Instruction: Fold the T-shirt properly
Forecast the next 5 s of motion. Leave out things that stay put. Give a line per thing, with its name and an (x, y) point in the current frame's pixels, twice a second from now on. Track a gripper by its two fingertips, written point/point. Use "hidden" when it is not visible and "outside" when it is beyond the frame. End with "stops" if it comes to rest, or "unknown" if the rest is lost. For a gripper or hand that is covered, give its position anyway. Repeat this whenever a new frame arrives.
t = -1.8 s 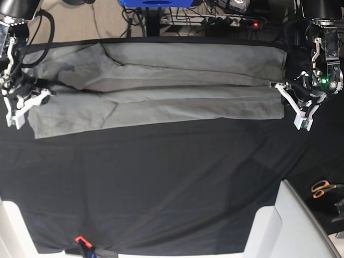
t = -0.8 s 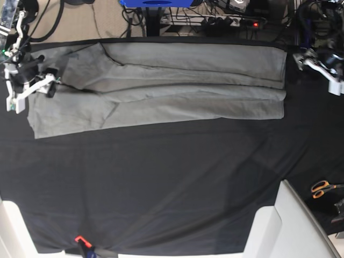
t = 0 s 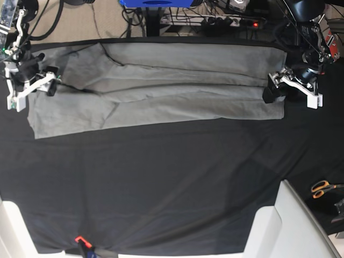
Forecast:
grey T-shirt: (153, 86) (153, 86) (152, 86) (148, 86) (144, 85) (136, 85) (135, 85) (134, 85) (133, 85) stops
robot's left gripper: (285, 92)/(264, 97) (279, 94)/(266, 99) (270, 91)/(269, 92) (293, 95)/(291, 95) (248, 80)/(245, 80) (202, 94)/(199, 94) (178, 98)/(176, 98) (164, 96)/(162, 95) (158, 98)/(155, 97) (156, 97)/(154, 96) (126, 106)/(112, 99)

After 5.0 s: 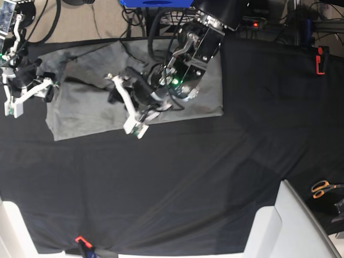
robot's left gripper: (126, 106)/(112, 99) (188, 120)/(188, 120) (282, 85)/(282, 85) (245, 81)/(245, 81) (193, 78)/(193, 78) (162, 74)/(162, 74) (136, 68)/(136, 68) (125, 86)/(125, 86) (254, 62)/(254, 62) (271, 57)/(271, 57) (271, 51)/(271, 51)
robot's right gripper: (48, 104)/(33, 100) (68, 101)/(51, 103) (150, 68)/(132, 80) (161, 72)/(144, 82) (62, 103)/(62, 103) (56, 99)/(55, 99) (56, 99)/(55, 99) (54, 105)/(54, 105) (51, 113)/(35, 111) (31, 99)/(18, 88) (56, 101)/(44, 92)

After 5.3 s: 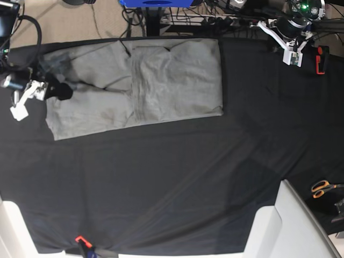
grey T-shirt: (131, 86) (131, 86) (131, 86) (133, 85) (98, 89) (105, 88) (114, 87) (125, 84) (127, 84) (133, 84) (133, 84)
robot's right gripper: (70, 95)/(55, 89) (73, 95)/(62, 90) (73, 93)/(64, 90) (70, 89)/(68, 89) (29, 103)/(28, 102) (48, 111)/(46, 111) (90, 99)/(87, 100) (127, 84)/(125, 86) (139, 81)/(137, 83) (152, 81)/(150, 83) (146, 86)/(144, 87)

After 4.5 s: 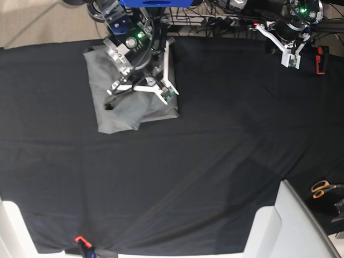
robot's left gripper: (269, 52)/(269, 52) (269, 52)/(269, 52) (269, 50)/(269, 50) (269, 51)/(269, 51) (272, 53)/(272, 53) (271, 54)/(271, 54) (270, 54)/(270, 54) (269, 54)/(269, 54) (259, 56)/(259, 56) (242, 71)/(242, 71) (244, 66)/(244, 66)
robot's right gripper: (152, 81)/(150, 83) (146, 86)/(144, 87) (152, 86)/(149, 87) (166, 75)/(153, 84) (189, 73)/(176, 82) (126, 101)/(125, 102) (146, 100)/(146, 101) (178, 116)/(178, 117) (139, 82)/(139, 82) (131, 48)/(131, 49) (116, 80)/(116, 80)

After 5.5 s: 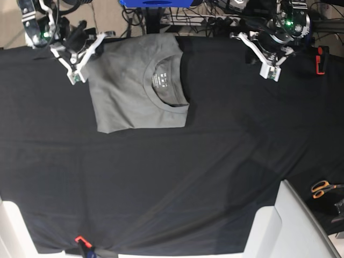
grey T-shirt: (138, 84) (138, 84) (138, 84) (137, 84) (137, 83) (144, 83) (160, 90) (162, 103) (156, 106) (151, 108) (153, 112)
robot's left gripper: (248, 62)/(248, 62) (237, 71)/(237, 71) (191, 82)/(168, 68) (168, 82)/(145, 70) (151, 77)/(148, 75) (169, 81)/(166, 79) (177, 98)/(175, 95) (176, 112)/(176, 107) (156, 119)/(158, 115) (152, 122)/(153, 118) (158, 135)/(164, 119)
robot's right gripper: (101, 55)/(101, 55) (96, 82)/(96, 82) (88, 74)/(88, 74) (90, 73)/(90, 73) (59, 82)/(59, 82) (47, 85)/(46, 85) (52, 83)/(52, 83) (56, 85)/(55, 85) (58, 87)/(58, 87) stops

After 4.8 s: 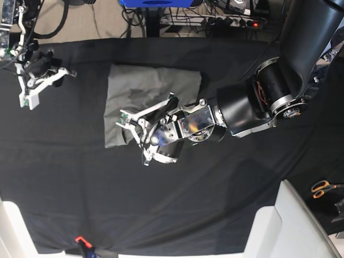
robot's left gripper: (152, 124)/(154, 120) (159, 151)/(168, 126) (139, 200)/(141, 172) (170, 97)/(170, 97) (184, 73)/(184, 73) (199, 94)/(199, 94) (282, 60)/(282, 60) (285, 51)/(285, 51) (283, 51)/(283, 51) (255, 15)/(255, 15) outside
robot's right gripper: (59, 87)/(58, 87) (60, 86)/(59, 86) (61, 86)/(60, 85) (61, 79)/(60, 79) (60, 76)/(60, 76) (68, 86)/(68, 86) (129, 94)/(129, 94) (119, 78)/(119, 78) (132, 87)/(132, 87) (77, 49)/(76, 49) outside

